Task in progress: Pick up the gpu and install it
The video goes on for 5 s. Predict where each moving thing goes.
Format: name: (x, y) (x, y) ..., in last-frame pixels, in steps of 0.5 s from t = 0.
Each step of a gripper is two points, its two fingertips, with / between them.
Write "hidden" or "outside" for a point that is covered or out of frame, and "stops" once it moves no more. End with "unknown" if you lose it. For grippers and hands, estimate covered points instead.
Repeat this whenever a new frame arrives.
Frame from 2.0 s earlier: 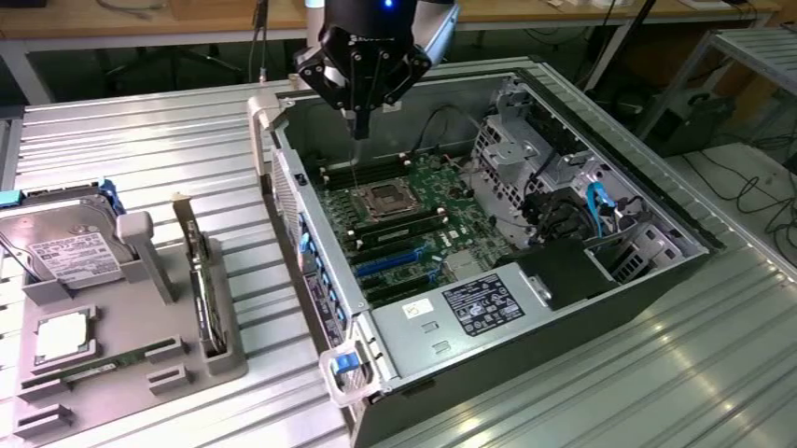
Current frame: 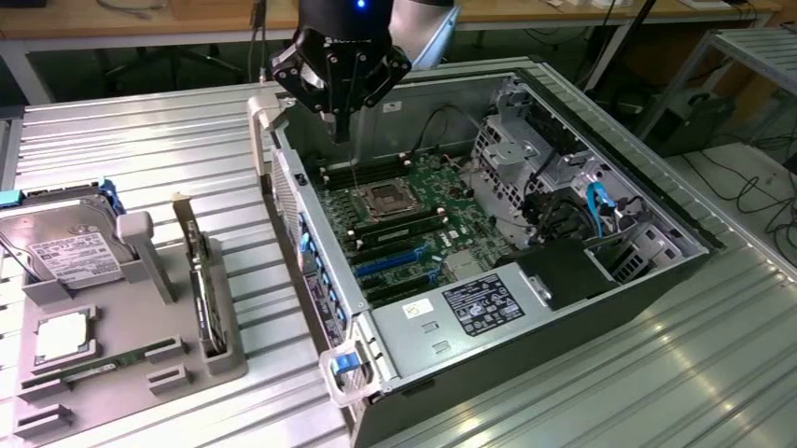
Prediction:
gripper: (338, 137)/(338, 138) (308, 147)/(307, 147) (280, 158)/(279, 158) (252, 167)/(251, 167) (245, 169)/(244, 169) (237, 171)/(236, 171) (229, 173)/(229, 174) (222, 176)/(221, 176) (210, 181)/(210, 181) (199, 185)/(199, 185) (187, 190)/(186, 190)

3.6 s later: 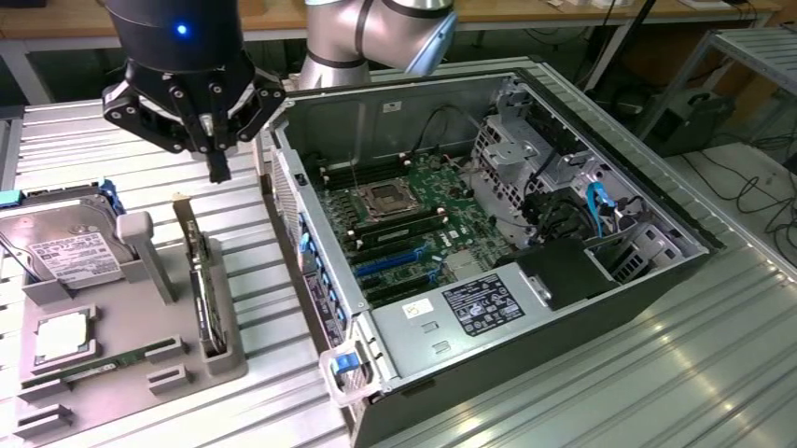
gripper: (220, 176)/(220, 176) (208, 182)/(207, 182) (197, 186)/(196, 186) (185, 191)/(184, 191) (171, 196)/(171, 196) (157, 201)/(157, 201) (153, 202)/(152, 202) (153, 202)/(152, 202) (153, 202)/(152, 202) (157, 202)/(148, 204) (169, 199)/(135, 206)

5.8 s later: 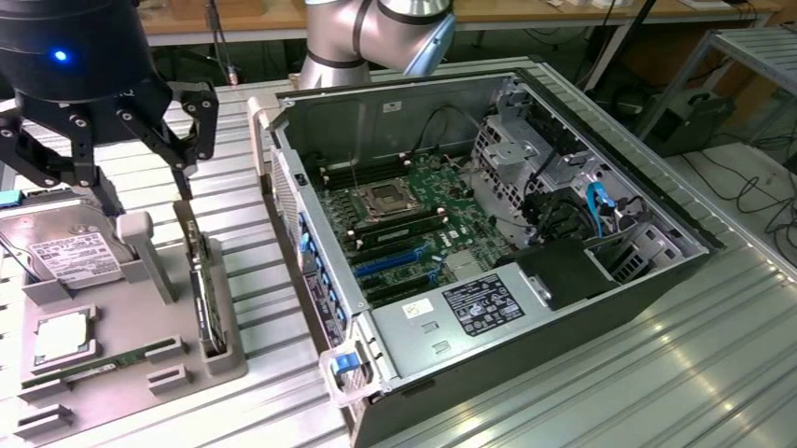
gripper: (185, 197)/(119, 210) (189, 205)/(125, 217) (192, 213)/(129, 225) (193, 217)/(131, 229) (194, 221)/(133, 233) (195, 223)/(134, 235) (196, 226)/(135, 238) (197, 228)/(136, 240) (197, 230)/(137, 242) stops

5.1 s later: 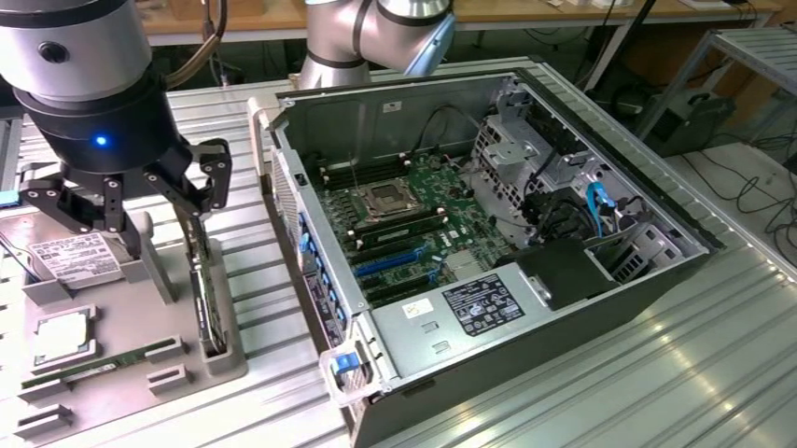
gripper: (199, 236)/(141, 248) (201, 240)/(143, 252) (202, 244)/(145, 256) (204, 252)/(147, 264) (205, 260)/(149, 272) (207, 267)/(153, 279) (209, 272)/(156, 285) (211, 277)/(158, 289) (214, 282)/(163, 295) (216, 286)/(166, 298) (218, 289)/(169, 301)

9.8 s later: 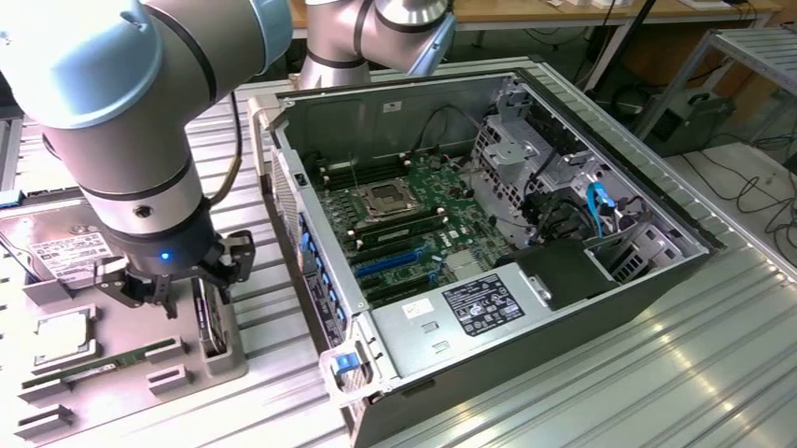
gripper: (225, 299)/(177, 311) (226, 297)/(180, 309) (226, 295)/(179, 307) (226, 296)/(180, 308) (220, 299)/(187, 307) (220, 299)/(187, 308) (215, 301)/(195, 306) (215, 301)/(198, 306) (215, 301)/(198, 306) (213, 297)/(196, 301) (210, 289)/(193, 294)

